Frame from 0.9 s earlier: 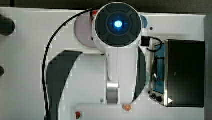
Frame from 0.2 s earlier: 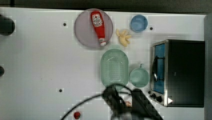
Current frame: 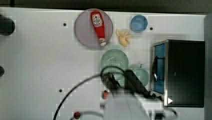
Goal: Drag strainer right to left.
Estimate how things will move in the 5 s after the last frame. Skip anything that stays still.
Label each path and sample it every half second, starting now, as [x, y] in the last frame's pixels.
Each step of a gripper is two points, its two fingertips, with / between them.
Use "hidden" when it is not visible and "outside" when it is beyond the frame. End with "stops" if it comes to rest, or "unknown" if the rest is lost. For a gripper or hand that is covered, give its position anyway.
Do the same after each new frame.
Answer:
green oval strainer: [115, 70] [115, 70] [114, 70] [113, 70] [110, 69] [103, 70] [95, 72] [85, 73] [73, 73] [65, 73] [54, 71]
gripper: [125, 97]/[111, 78] [113, 88]/[106, 74] [107, 77]/[104, 62] [105, 79]/[103, 66] [102, 78]/[101, 65] [92, 77]/[90, 64] [84, 79]/[83, 66] [73, 78]/[73, 65] [61, 78]/[61, 65] [56, 78]/[57, 65] [44, 78]/[45, 65]

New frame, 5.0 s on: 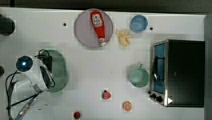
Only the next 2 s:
green oval strainer: [54, 71] [48, 72] [43, 73] [43, 73] hidden
gripper: [44, 77]/[45, 64] [39, 80]/[40, 66] [35, 78]/[36, 64] [42, 77]/[37, 62] [76, 55]/[66, 36]

